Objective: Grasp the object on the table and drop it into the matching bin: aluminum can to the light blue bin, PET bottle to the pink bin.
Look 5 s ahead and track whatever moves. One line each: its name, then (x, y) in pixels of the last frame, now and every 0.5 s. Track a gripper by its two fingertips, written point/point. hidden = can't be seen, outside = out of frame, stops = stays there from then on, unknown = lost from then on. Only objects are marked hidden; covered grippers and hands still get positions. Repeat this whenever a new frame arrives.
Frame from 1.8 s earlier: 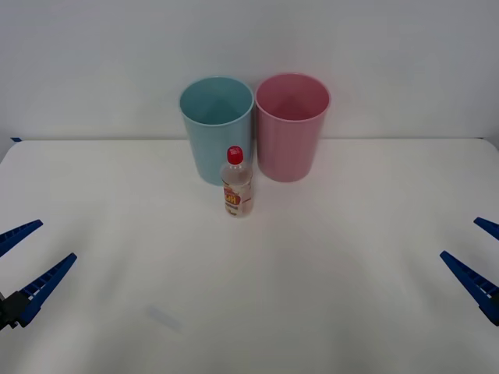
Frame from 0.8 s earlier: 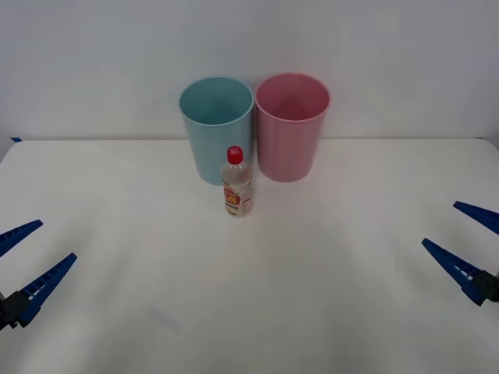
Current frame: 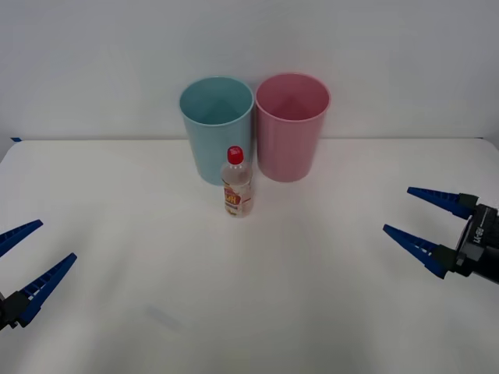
robot's right gripper: (391, 228)/(413, 194) (350, 221)/(373, 185) (314, 221)/(337, 183) (285, 218)/(310, 183) (258, 214)/(285, 184) (234, 209)/(263, 182) (226, 203)/(256, 177) (218, 198)/(249, 174) (218, 196)/(248, 174) (230, 186)/(238, 180) (231, 182)/(237, 178)

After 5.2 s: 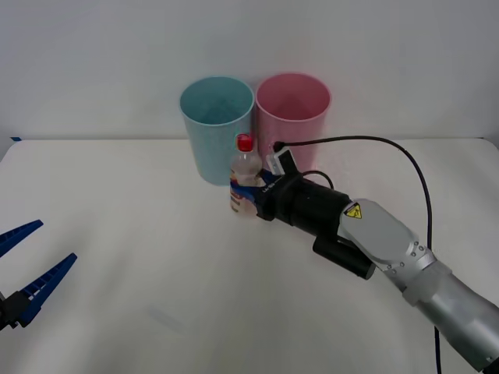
PET bottle with red cap: (246, 178) (265, 171) (286, 152) (308, 120) (325, 79) (335, 43) (342, 34) (338, 37) (326, 37) (312, 44) (286, 140)
robot's right gripper: (238, 181)/(244, 177) (257, 181)/(263, 176) (276, 161)/(282, 158) (301, 134)/(307, 131) (321, 90)/(327, 88) (326, 38)/(333, 35) (334, 33)/(343, 29) (328, 45)/(336, 41) (309, 40)/(317, 36) (301, 45)/(321, 34) (290, 49)/(330, 29)

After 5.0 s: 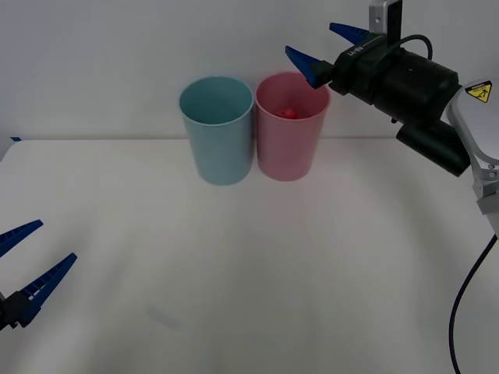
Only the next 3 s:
PET bottle with red cap: (286, 140) (297, 132) (295, 136) stops
robot's right gripper: (290, 49)/(330, 29) (295, 57)/(334, 36) (330, 77)/(366, 55) (373, 121)/(406, 91) (414, 193)/(440, 153) (452, 250)/(473, 201) (473, 291)/(493, 240)

